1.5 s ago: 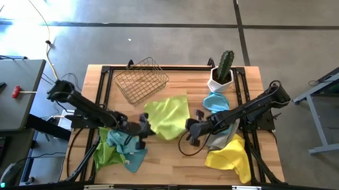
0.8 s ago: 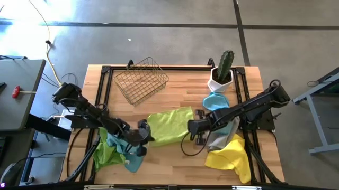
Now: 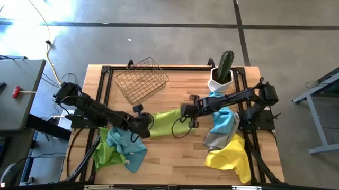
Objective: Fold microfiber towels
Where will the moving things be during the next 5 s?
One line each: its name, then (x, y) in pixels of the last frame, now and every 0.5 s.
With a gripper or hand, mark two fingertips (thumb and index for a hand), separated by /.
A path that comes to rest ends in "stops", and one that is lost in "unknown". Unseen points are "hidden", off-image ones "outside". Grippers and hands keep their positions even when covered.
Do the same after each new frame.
lime green towel: (169, 123) (169, 122) (169, 122) (169, 122) (169, 121) (170, 122) (171, 123) (171, 123) (172, 123) (173, 123) (178, 124)
robot's left gripper: (152, 118)/(152, 118) (151, 115)/(151, 115) (151, 114)/(151, 114) (150, 110)/(152, 115) (150, 123)/(150, 127) (150, 126)/(151, 129) (151, 127)/(152, 130) (151, 127)/(152, 130) (152, 127)/(152, 130) (153, 127)/(154, 130) (154, 130)/(154, 133)
robot's right gripper: (188, 112)/(188, 112) (187, 110)/(187, 108) (186, 113)/(187, 109) (187, 120)/(188, 117) (193, 122)/(194, 119) (198, 122)/(200, 119) (191, 120)/(194, 117) (189, 119)/(194, 116) (187, 121)/(190, 119) (190, 121)/(190, 121) (200, 120)/(200, 120)

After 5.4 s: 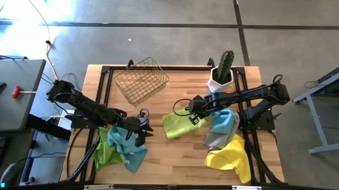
lime green towel: (184, 123) (179, 123) (175, 124) (173, 125) (172, 125) (171, 125) stops
robot's left gripper: (153, 132)/(153, 136) (153, 134)/(152, 138) (153, 131)/(153, 135) (152, 124)/(152, 128) (152, 121)/(152, 125) (152, 121)/(152, 125) (152, 121)/(152, 125) (155, 122)/(155, 127) (154, 126)/(154, 132) stops
robot's right gripper: (197, 114)/(197, 114) (188, 116)/(188, 116) (178, 118)/(178, 118) (172, 121)/(172, 121) (170, 124)/(170, 124) (167, 124)/(167, 124) (165, 130)/(168, 127) (177, 132)/(177, 128) (179, 133)/(178, 129) (179, 136)/(178, 131) (174, 140)/(172, 132)

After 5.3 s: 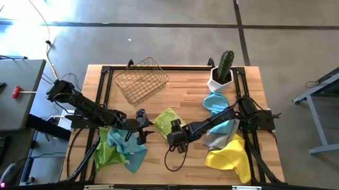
lime green towel: (169, 123) (169, 123) (168, 123) (165, 121) (162, 121) (162, 122) hidden hidden (154, 73) (152, 73) (152, 78)
human hand: outside outside outside outside outside outside outside outside outside (108, 189)/(106, 185) (114, 186)/(117, 178)
robot's left gripper: (154, 125)/(154, 132) (154, 130)/(154, 137) (154, 134)/(152, 141) (156, 127)/(155, 134) (159, 118)/(159, 126) (158, 121)/(157, 128) (159, 123)/(159, 123) (160, 116)/(160, 116) (153, 75)/(153, 75) (143, 68)/(143, 68) (151, 71)/(151, 71)
robot's right gripper: (173, 140)/(172, 133) (172, 134)/(172, 132) (171, 132)/(171, 132) (166, 127)/(166, 127) (161, 125)/(161, 124) (161, 123)/(161, 123) (162, 123)/(162, 123) (173, 119)/(174, 114) (180, 105)/(181, 100) (181, 97)/(182, 92) (180, 98)/(183, 93)

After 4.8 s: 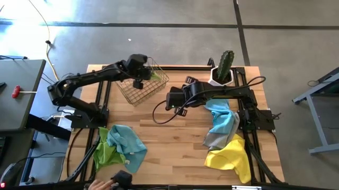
lime green towel: (151, 76) (152, 79) (151, 82) (148, 84) (147, 84) (144, 86) stops
human hand: (112, 188)/(113, 181) (116, 184)/(121, 175) (114, 187)/(117, 178) (112, 188)/(113, 180) (108, 189)/(106, 184) outside outside outside outside outside outside
robot's left gripper: (148, 71)/(148, 71) (152, 74)/(152, 74) (145, 81)/(145, 82) (142, 84)/(141, 86) (138, 78)/(138, 82) (140, 89)/(140, 93) (144, 115)/(143, 120) (129, 136)/(129, 141) (122, 141)/(121, 146) (122, 150)/(121, 155) (123, 153)/(122, 159)
robot's right gripper: (181, 97)/(183, 92) (180, 98)/(183, 93) (180, 98)/(182, 93) (180, 98)/(182, 93) (180, 98)/(182, 93) (181, 97)/(182, 92) (181, 100)/(182, 95) (177, 111)/(178, 106) (163, 136)/(164, 131) (143, 155)/(143, 150) (142, 150)/(142, 146)

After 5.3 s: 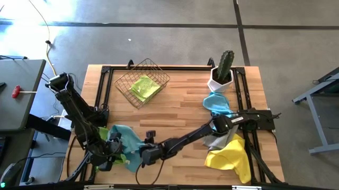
teal towel: (128, 147) (128, 147) (134, 144) (149, 138) (162, 133) (162, 129) (162, 127) (162, 127) (163, 129) stops
robot's left gripper: (123, 154)/(122, 159) (123, 154)/(122, 160) (126, 156)/(124, 161) (142, 142)/(141, 147) (154, 122)/(155, 128) (159, 114)/(160, 122) (161, 122)/(161, 130) (159, 119)/(160, 126) (159, 127)/(159, 127) (157, 127)/(157, 127) (148, 132)/(148, 132)
robot's right gripper: (142, 147)/(143, 142) (145, 149)/(145, 146) (151, 147)/(151, 147) (163, 132)/(163, 132) (166, 119)/(166, 119) (165, 113)/(165, 113) (164, 113)/(164, 113) (164, 114)/(164, 114) (164, 115)/(164, 115) (171, 120)/(171, 113) (168, 130)/(168, 124)

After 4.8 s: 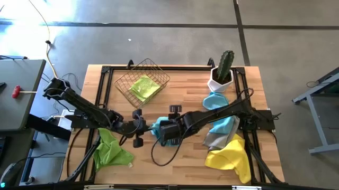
teal towel: (165, 131) (161, 131) (161, 132) (161, 132) (161, 132) (161, 132) (161, 132) (161, 132) (163, 132) (166, 127) (168, 112)
robot's left gripper: (151, 129)/(151, 129) (142, 135)/(142, 135) (142, 137)/(142, 137) (141, 140)/(141, 140) (142, 141)/(142, 141) (142, 141)/(142, 141) (142, 141)/(142, 141) (142, 141)/(142, 141) (143, 137)/(143, 137) (152, 120)/(152, 120) (148, 101)/(148, 101)
robot's right gripper: (169, 126)/(169, 120) (173, 125)/(173, 120) (182, 122)/(182, 117) (172, 121)/(172, 116) (168, 120)/(168, 115) (167, 126)/(166, 121) (166, 127)/(165, 121) (168, 124)/(168, 124) (174, 123)/(174, 123) (184, 114)/(184, 114) (192, 101)/(192, 101)

